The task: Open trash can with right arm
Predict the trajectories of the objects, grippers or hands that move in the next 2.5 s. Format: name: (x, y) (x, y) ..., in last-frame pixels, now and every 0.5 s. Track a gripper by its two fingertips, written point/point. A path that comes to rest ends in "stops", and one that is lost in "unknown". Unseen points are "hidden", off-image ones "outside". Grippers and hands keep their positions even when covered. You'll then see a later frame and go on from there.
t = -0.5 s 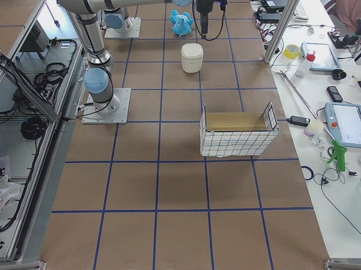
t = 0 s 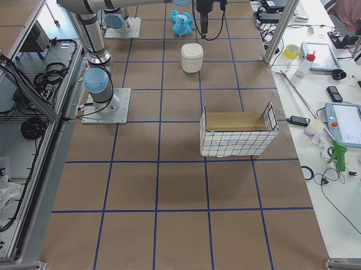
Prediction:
black robot gripper: (204, 39)/(204, 38) (202, 36)/(202, 36) (196, 34)/(196, 34) (193, 46)/(193, 46) stops

